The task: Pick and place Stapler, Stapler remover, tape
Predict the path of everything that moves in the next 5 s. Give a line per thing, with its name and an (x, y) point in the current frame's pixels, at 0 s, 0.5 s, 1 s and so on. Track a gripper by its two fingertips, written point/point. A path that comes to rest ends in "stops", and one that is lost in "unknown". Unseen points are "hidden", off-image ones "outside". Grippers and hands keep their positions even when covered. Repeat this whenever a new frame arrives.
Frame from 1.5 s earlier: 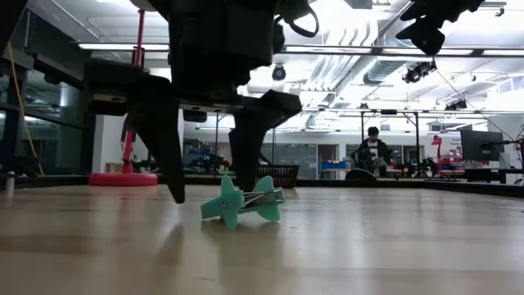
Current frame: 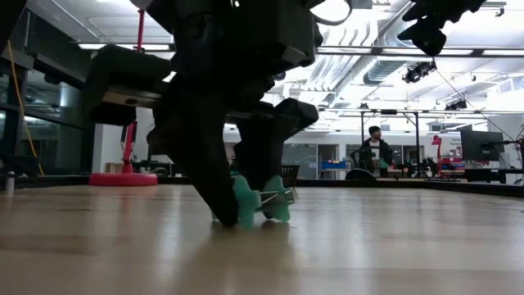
robot's left gripper: (268, 202)/(230, 207) (254, 204)/(236, 206) (95, 119)/(70, 111) outside outside outside outside (106, 46)/(85, 45) (172, 85)/(172, 86) (170, 104)/(174, 105) (151, 100)/(155, 99)
robot's right gripper: (401, 21)/(397, 37) (403, 22)/(399, 39) (404, 23)/(400, 39) (404, 23)/(400, 39) (401, 21)/(396, 37) (401, 21)/(396, 37) (401, 22)/(396, 38) (396, 46)/(398, 57) (397, 35)/(394, 49) (390, 56)/(387, 70) (388, 54)/(385, 68)

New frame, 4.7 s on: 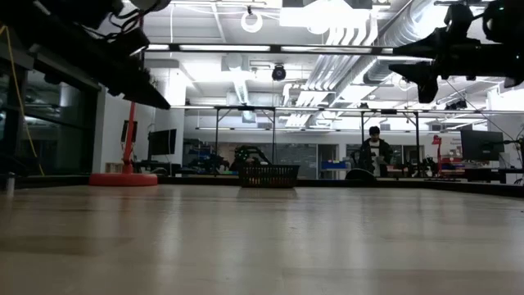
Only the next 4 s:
robot's left gripper: (167, 103)/(170, 103) (142, 104)/(145, 104) (118, 98)/(122, 98) (111, 97)/(117, 97) (101, 95)/(108, 96) (122, 108)/(127, 107) (132, 102)/(135, 100) (137, 95)/(137, 93) (138, 94)/(135, 91)
robot's right gripper: (391, 53)/(387, 67) (383, 53)/(380, 68) (390, 55)/(387, 70) (391, 67)/(392, 80) (396, 72)/(397, 84) (396, 74)/(398, 85) (396, 72)/(397, 84) (396, 73)/(397, 85) (395, 81)/(397, 92)

